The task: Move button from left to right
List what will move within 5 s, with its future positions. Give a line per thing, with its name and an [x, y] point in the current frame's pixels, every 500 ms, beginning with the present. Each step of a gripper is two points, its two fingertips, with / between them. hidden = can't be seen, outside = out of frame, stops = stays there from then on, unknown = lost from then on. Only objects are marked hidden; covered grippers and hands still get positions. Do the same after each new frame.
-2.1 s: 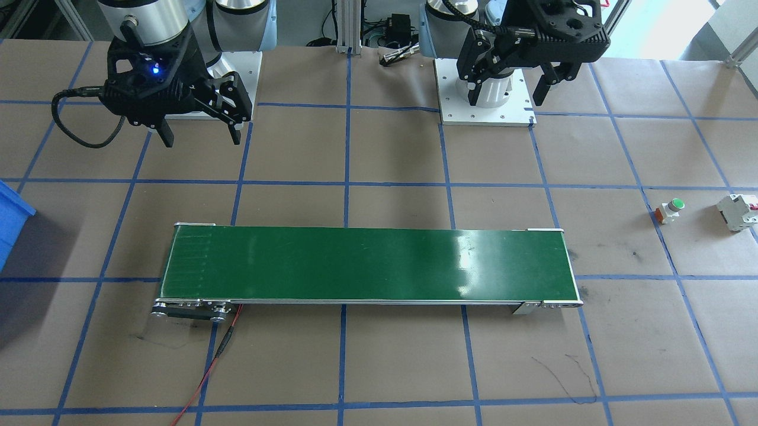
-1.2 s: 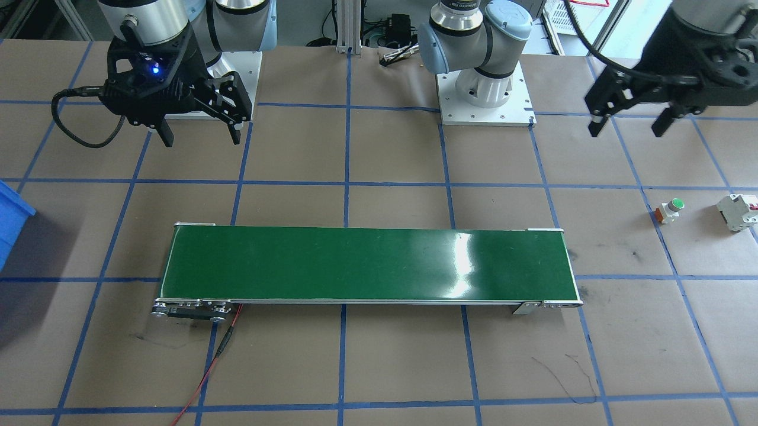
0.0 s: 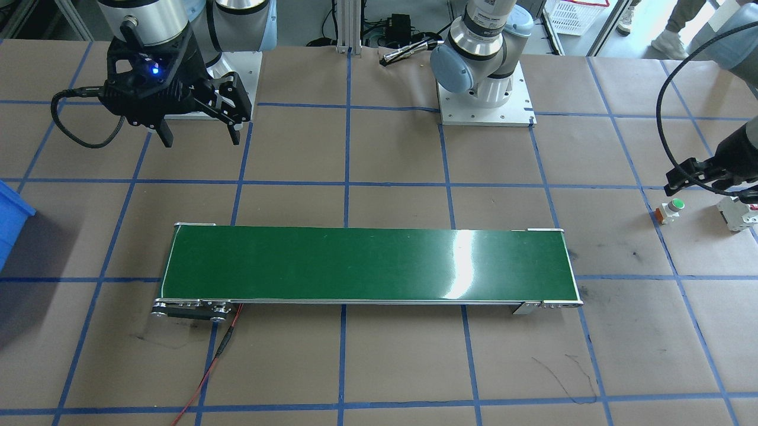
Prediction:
green-capped push button: [669, 212] [669, 212] [669, 212] [669, 212] [669, 212] [669, 212] [662, 211] [646, 210] [626, 219] [601, 239] [575, 258]
right gripper: [668, 195]/[719, 193] [664, 201]/[713, 202] [659, 208]/[707, 211] [656, 212]/[703, 217] [655, 214]/[700, 219] [658, 214]/[699, 219] [653, 213]/[691, 217] [635, 211]/[673, 211] [615, 219]/[651, 219] [591, 239]/[625, 241] [566, 258]/[599, 262]

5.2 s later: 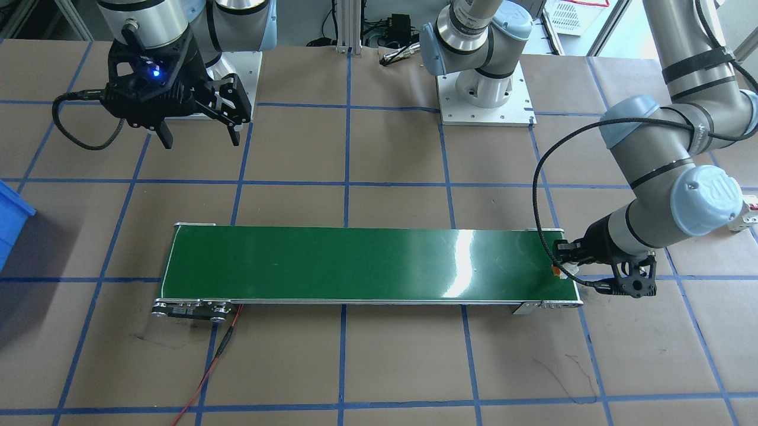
green-capped push button: [565, 266] [544, 266] [524, 266] [496, 266] [473, 266] [456, 266] [434, 265] [405, 265] [372, 264] [339, 264] [312, 264]
left gripper: [168, 149]/[237, 146] [168, 149]/[237, 146] [168, 149]/[237, 146] [174, 168]/[241, 165] [184, 194]/[246, 191] [195, 219]/[252, 216] [202, 237]/[258, 234] [206, 246]/[261, 242] [210, 252]/[264, 247] [214, 257]/[266, 252] [222, 261]/[274, 256]
right gripper: [557, 266]/[589, 271] [537, 248]/[578, 254] [517, 230]/[567, 236] [515, 190]/[570, 196] [517, 157]/[574, 162] [519, 148]/[577, 153] [522, 145]/[582, 150] stops

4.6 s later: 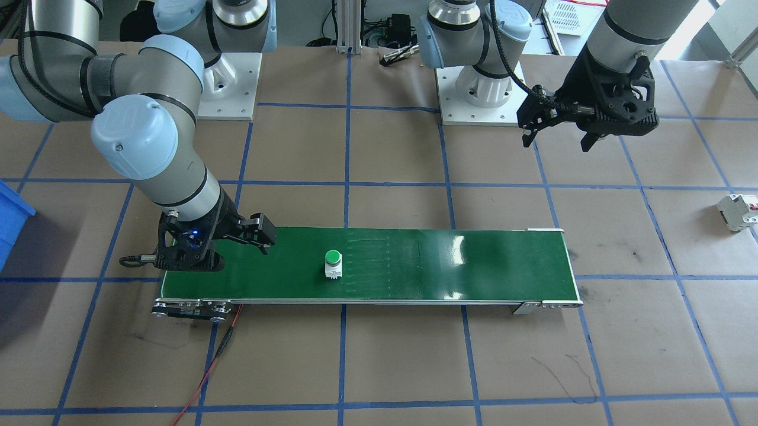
green-capped push button: [333, 264] [307, 264] [283, 264] [261, 265] [240, 266] [172, 252] [79, 231] [7, 214] hidden hidden hidden
left gripper: [214, 258]/[267, 253] [223, 261]/[276, 256] [226, 265]/[277, 260] [224, 268]/[271, 264] [221, 272]/[265, 267] [162, 259]/[197, 254] [71, 236]/[95, 232] [0, 219]/[15, 214] outside outside outside

